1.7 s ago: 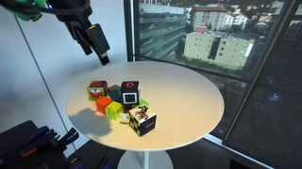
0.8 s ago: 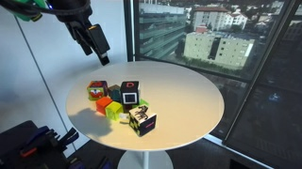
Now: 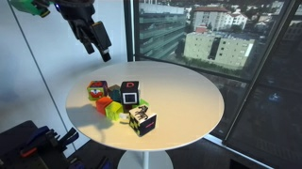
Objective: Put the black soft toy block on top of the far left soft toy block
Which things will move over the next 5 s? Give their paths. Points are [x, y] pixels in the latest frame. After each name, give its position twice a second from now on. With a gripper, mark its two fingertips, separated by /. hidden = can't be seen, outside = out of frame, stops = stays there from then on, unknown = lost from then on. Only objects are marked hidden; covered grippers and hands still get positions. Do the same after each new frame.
gripper: [107, 62]/[92, 54] [109, 60]/[96, 54] [110, 62]/[97, 56] [116, 64]/[103, 58] [128, 65]/[110, 61] [131, 65]/[112, 61] [131, 65]/[112, 61] [131, 70]/[112, 66] [135, 75]/[117, 72] [138, 79]/[119, 76] [139, 82]/[120, 79]

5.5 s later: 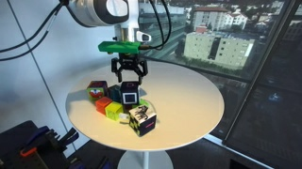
black soft toy block with white square: [130, 93] [130, 93] [130, 93] [130, 91] [129, 88] [122, 85] [111, 82] [101, 80] [92, 80] [89, 77] [91, 76]
gripper: [139, 85]/[121, 82] [140, 87]/[121, 84] [139, 89]/[122, 87] [135, 89]/[127, 88] [132, 85]/[129, 85] [126, 79]/[122, 79] [114, 75]/[111, 75] [102, 76]/[99, 76] [92, 75]/[89, 75] [90, 73]/[87, 72] [92, 72]/[89, 71]

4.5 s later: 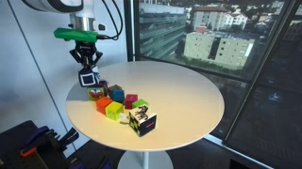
gripper: [90, 73]/[87, 72] [92, 72]/[89, 71] [94, 74]/[91, 74] [99, 73]/[90, 71] [104, 73]/[87, 70] [101, 71]/[84, 66] [105, 69]/[88, 63] [117, 67]/[102, 61] [133, 67]/[116, 63] [134, 65]/[116, 61] [125, 60]/[106, 55]

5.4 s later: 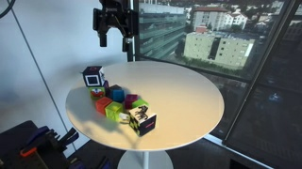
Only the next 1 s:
gripper: [124, 52]/[104, 47] [124, 44]/[103, 39] [125, 41]/[105, 36]

